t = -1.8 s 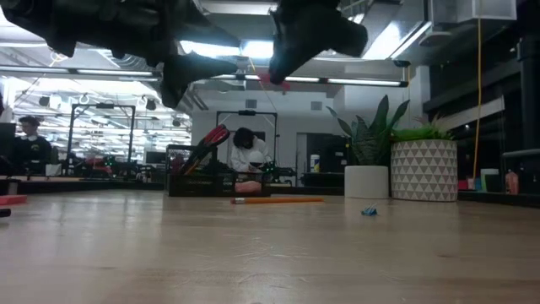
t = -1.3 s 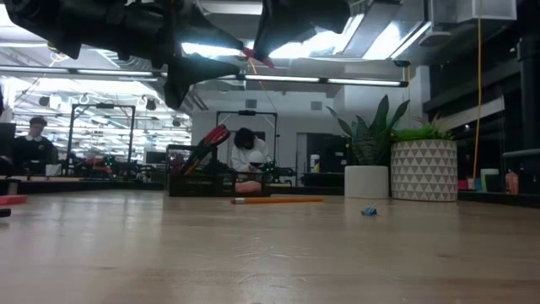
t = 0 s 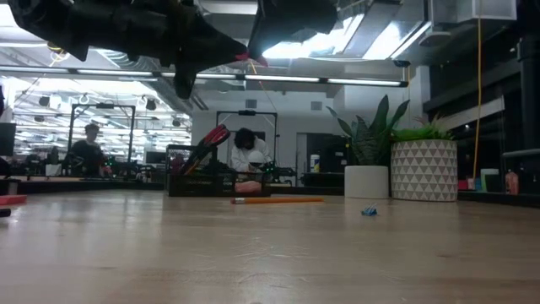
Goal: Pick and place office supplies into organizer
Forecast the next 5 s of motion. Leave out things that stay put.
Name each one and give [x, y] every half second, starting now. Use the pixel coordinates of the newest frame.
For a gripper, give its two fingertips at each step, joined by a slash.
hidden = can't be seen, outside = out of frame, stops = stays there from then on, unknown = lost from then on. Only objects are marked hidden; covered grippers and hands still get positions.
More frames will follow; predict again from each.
pink eraser: [251, 57] [251, 56] [251, 55] [247, 56] [227, 69] [208, 103] [196, 128] [194, 141] [193, 154] [194, 178] [199, 180]
robot's left gripper: [245, 51]/[246, 50] [245, 49]/[245, 48] [247, 62]/[247, 61] [243, 54]/[243, 54] [218, 67]/[218, 67] [204, 100]/[204, 99] [191, 138]/[191, 138] [188, 161]/[188, 161] [191, 159]/[192, 159] [187, 160]/[193, 160] [193, 148]/[198, 147]
robot's right gripper: [253, 59]/[251, 55] [251, 58]/[250, 54] [271, 68]/[267, 55] [309, 84]/[308, 79] [307, 136]/[307, 136] [293, 103]/[293, 103] [304, 112]/[304, 112] [287, 84]/[287, 84] [283, 82]/[283, 82] stops

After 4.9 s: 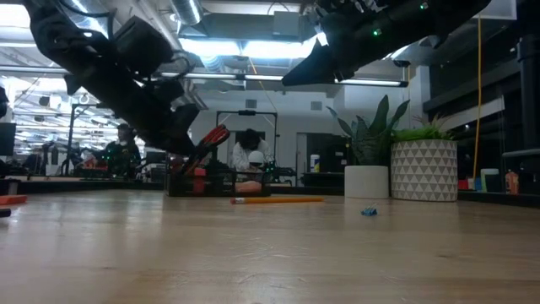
robot's left gripper: [191, 155]/[196, 154] [204, 108]/[206, 106] [197, 90]/[197, 90] [187, 83]/[187, 83] [202, 82]/[201, 82] [198, 94]/[198, 94] [194, 103]/[193, 103] stops
robot's right gripper: [283, 82]/[283, 82] [281, 81]/[281, 81] [281, 81]/[281, 81] [285, 89]/[285, 89] [297, 108]/[297, 108] [287, 142]/[287, 142] [292, 164]/[287, 163] [296, 173]/[289, 171] [297, 202]/[291, 198] [301, 204]/[297, 202] [301, 204]/[300, 203]

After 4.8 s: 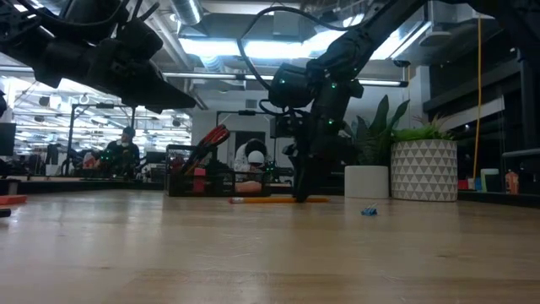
orange pencil: [279, 200] [281, 200] [281, 200] [281, 200] [281, 200] [280, 199] [280, 199] [278, 199] [274, 198] [271, 197] [265, 196]
robot's right gripper: [301, 204]/[299, 203] [301, 204]/[300, 203] [298, 203]/[298, 203] [298, 204]/[293, 202] [297, 204]/[294, 202] [295, 202]/[293, 202] [295, 202]/[294, 202] [295, 202]/[294, 202] [290, 195]/[290, 195] [288, 192]/[288, 192] [282, 187]/[282, 187]

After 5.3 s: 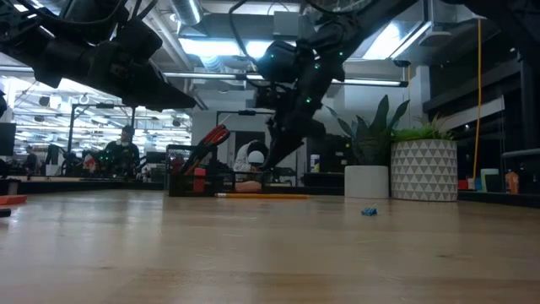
robot's right gripper: [268, 166]/[267, 166] [266, 166]/[263, 164] [263, 158]/[261, 156] [267, 178]/[265, 177] [266, 188]/[264, 187] [269, 191]/[265, 188] [266, 190]/[263, 187] [257, 188]/[254, 184] [258, 189]/[256, 185] [261, 194]/[259, 189] [261, 194]/[259, 188]

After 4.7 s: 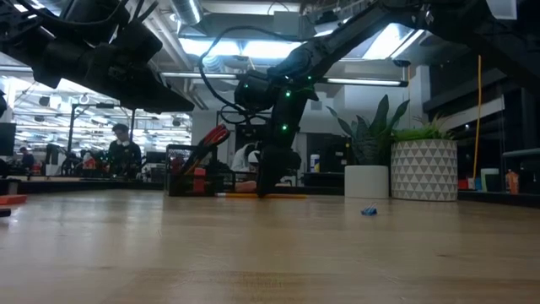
robot's right gripper: [260, 194]/[259, 189] [262, 190]/[260, 185] [277, 186]/[274, 182] [276, 195]/[275, 192] [276, 195]/[274, 192] [276, 195]/[274, 192] [273, 195]/[271, 192] [271, 195]/[269, 193] [270, 194]/[268, 193] [263, 193]/[262, 192] [261, 198]/[261, 195]

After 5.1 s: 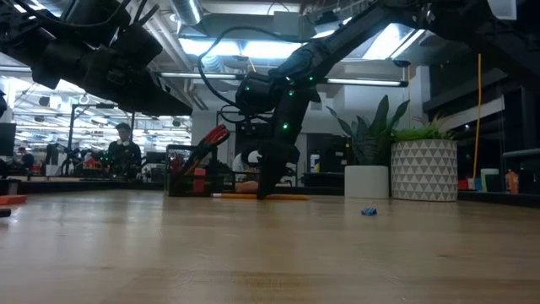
orange pencil: [261, 197] [261, 197] [261, 197] [260, 197] [260, 197] [260, 197] [260, 197] [261, 197] [262, 194] [259, 185] [252, 157]
robot's left gripper: [191, 112]/[191, 112] [191, 112]/[191, 112] [191, 112]/[191, 112] [191, 112]/[191, 112] [191, 112]/[191, 112] [191, 112]/[191, 112] [191, 112]/[191, 112] [191, 112]/[191, 112] [191, 112]/[191, 112] [192, 110]/[192, 110] [191, 70]/[190, 69]
robot's right gripper: [261, 198]/[261, 195] [262, 199]/[262, 197] [260, 199]/[260, 198] [259, 201]/[259, 200] [258, 200]/[258, 200] [259, 200]/[259, 200] [259, 197]/[259, 197] [259, 197]/[259, 196] [259, 196]/[259, 196] [257, 182]/[257, 182] [250, 157]/[250, 157]

